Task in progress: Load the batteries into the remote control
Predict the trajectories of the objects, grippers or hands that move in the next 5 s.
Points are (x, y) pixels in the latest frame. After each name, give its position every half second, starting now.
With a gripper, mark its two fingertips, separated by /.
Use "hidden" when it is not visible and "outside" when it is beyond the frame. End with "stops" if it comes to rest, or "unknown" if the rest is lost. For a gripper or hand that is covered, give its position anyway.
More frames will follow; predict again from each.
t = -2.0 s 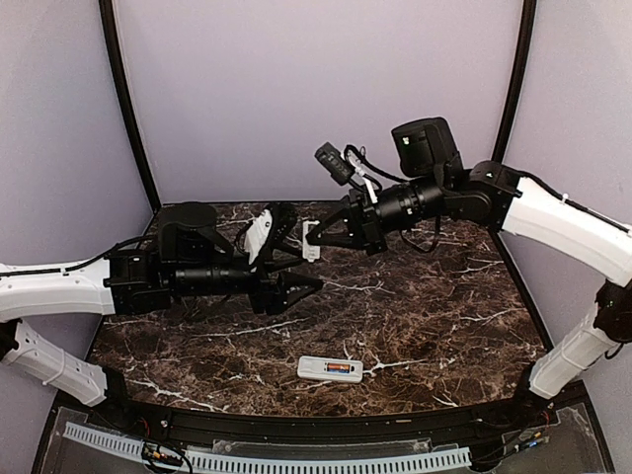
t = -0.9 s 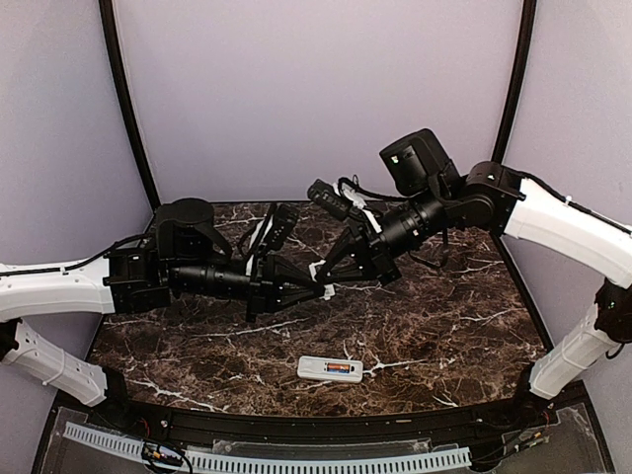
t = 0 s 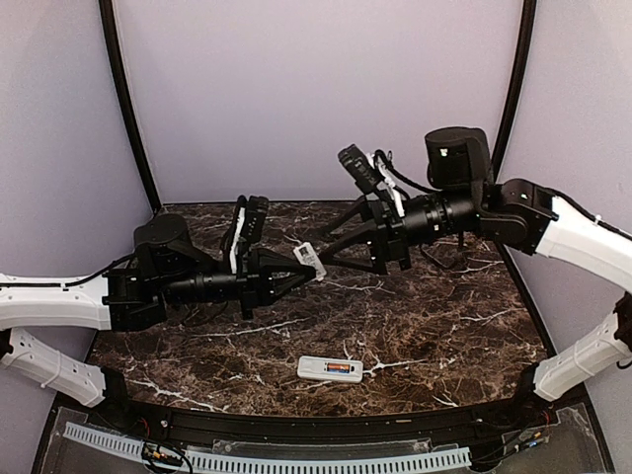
white battery cover: (310, 261) (295, 228) (294, 227) (295, 229) (301, 258) (317, 263) (321, 274) (322, 273) (322, 274) (311, 247) (311, 229)
robot's left gripper: (314, 271)/(314, 272) (303, 240)/(303, 241) (302, 240)/(303, 240) (302, 234)/(304, 244) (291, 228)/(302, 255) (307, 239)/(314, 269) (309, 256)/(312, 274) (314, 266)/(316, 275) (315, 271)/(316, 271) (304, 251)/(304, 251) (304, 230)/(304, 230)
robot's right gripper: (321, 256)/(321, 236) (309, 251)/(310, 238) (306, 242)/(306, 240) (307, 247)/(306, 245) (313, 270)/(313, 268) (332, 272)/(331, 270) (334, 281)/(333, 279) (335, 281)/(334, 279) (334, 282)/(333, 280) (335, 266)/(336, 253) (320, 238)/(320, 230)

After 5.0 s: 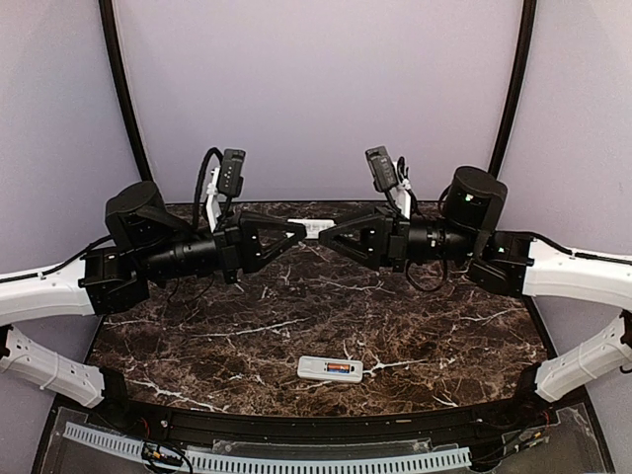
white battery cover: (311, 229) (315, 240) (318, 251) (351, 320) (363, 348) (360, 351) (356, 351) (345, 362) (343, 364) stops
robot's left gripper: (304, 230)/(304, 231) (305, 232)/(305, 232) (289, 227)/(301, 248) (292, 308)/(296, 352) (308, 351)/(299, 391) (311, 366)/(309, 391) (308, 361)/(312, 391) stops
robot's right gripper: (320, 237)/(319, 230) (317, 232)/(317, 231) (319, 245)/(319, 245) (363, 329)/(363, 329) (368, 350)/(368, 350) (366, 348)/(366, 348) (356, 350)/(357, 351) (348, 359)/(348, 359) (343, 361)/(344, 361) stops

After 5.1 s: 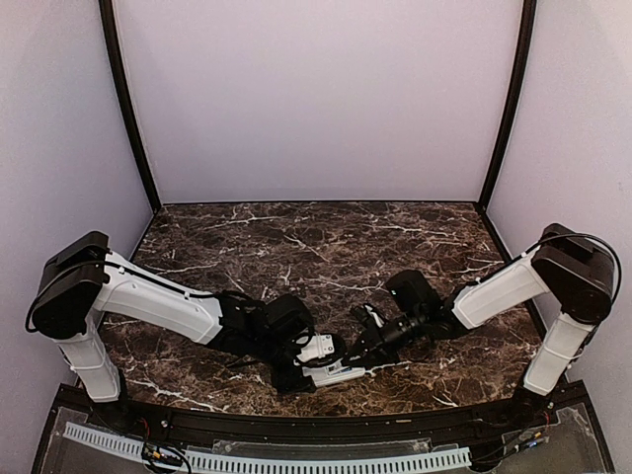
robot's left gripper: (308, 362)/(313, 389) (308, 362)/(313, 390) (317, 357)/(323, 387) (331, 353)/(336, 376) (336, 356)/(339, 374) (336, 362)/(338, 377) stops

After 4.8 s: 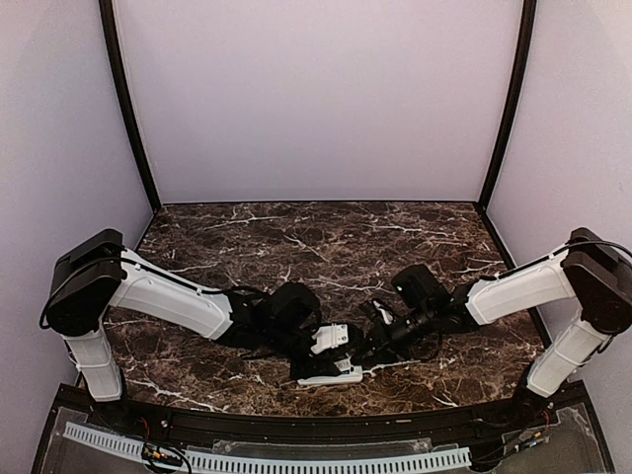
robot's left gripper: (337, 366)/(338, 375) (337, 366)/(337, 375) (336, 366)/(336, 378) (334, 366)/(334, 385) (334, 366)/(334, 387) (334, 365)/(334, 387) (333, 365)/(333, 387) (328, 363)/(328, 390) (300, 352)/(302, 381) (294, 353)/(296, 382) (294, 352)/(297, 382)
robot's right gripper: (353, 361)/(354, 362) (352, 363)/(353, 363) (353, 367)/(354, 367) (353, 369)/(354, 369) (352, 369)/(354, 369) (351, 369)/(353, 370) (353, 366)/(358, 368) (354, 362)/(355, 362) (338, 354)/(339, 354) (337, 373)/(338, 373) (328, 347)/(339, 347)

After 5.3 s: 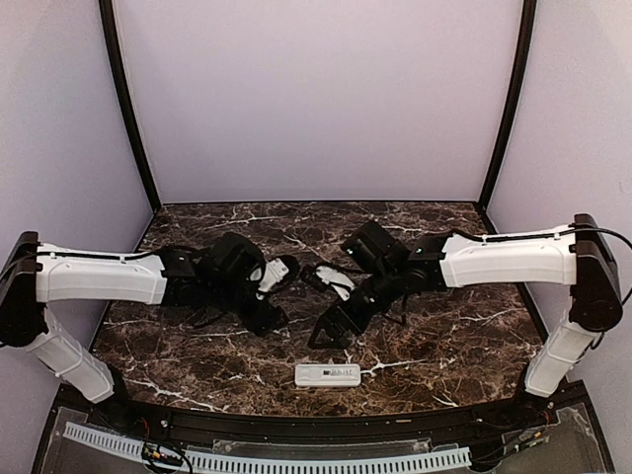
white remote control: (328, 375) (328, 375) (328, 375) (322, 357) (313, 258) (310, 213) (296, 216) (276, 223) (249, 286) (241, 318) (243, 320)
white battery cover: (341, 372) (341, 372) (341, 372) (336, 357) (324, 273) hidden hidden hidden hidden hidden hidden
robot's left gripper: (269, 298)/(287, 322) (207, 266)/(240, 275) (201, 270)/(233, 278) (199, 267)/(228, 275) (242, 255)/(258, 285) (299, 194)/(303, 232) (316, 209)/(320, 232) (281, 216)/(298, 223) (228, 299)/(250, 296) (230, 320)/(250, 319) (231, 323)/(262, 321)
robot's right gripper: (311, 347)/(330, 322) (300, 396)/(300, 358) (312, 390)/(315, 363) (308, 381)/(311, 363) (303, 227)/(310, 211) (301, 191)/(301, 173) (303, 197)/(302, 180) (315, 190)/(342, 172) (341, 236)/(380, 222) (346, 255)/(385, 240) (347, 256)/(386, 241)

